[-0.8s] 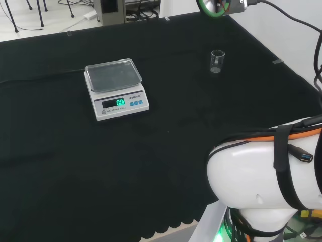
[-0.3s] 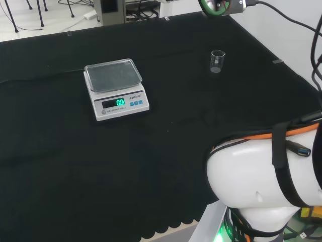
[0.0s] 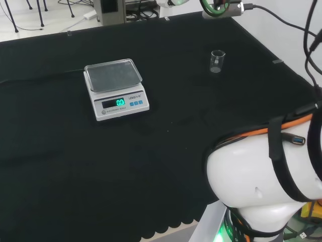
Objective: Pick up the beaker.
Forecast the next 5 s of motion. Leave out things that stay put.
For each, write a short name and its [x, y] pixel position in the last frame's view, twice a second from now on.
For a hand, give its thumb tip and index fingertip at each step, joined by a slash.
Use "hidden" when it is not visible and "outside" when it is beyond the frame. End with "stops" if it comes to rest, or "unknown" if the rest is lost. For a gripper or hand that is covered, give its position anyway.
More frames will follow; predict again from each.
robot hand: [159, 3]/[205, 15] [168, 15]/[204, 26] [172, 25]/[204, 34] [177, 35]/[204, 43] [193, 38]/[217, 46] [194, 37]/[217, 45] [196, 38]/[218, 44] [199, 41]/[220, 46] [199, 42]/[220, 46] [199, 45]/[219, 48] [203, 52]/[220, 48]

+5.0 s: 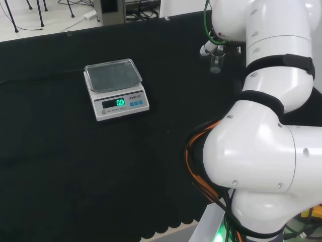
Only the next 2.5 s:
robot hand: [203, 52]/[220, 48] [209, 60]/[222, 51] [212, 62]/[222, 51] [214, 60]/[222, 48] [217, 47]/[224, 36] [219, 34]/[226, 24]

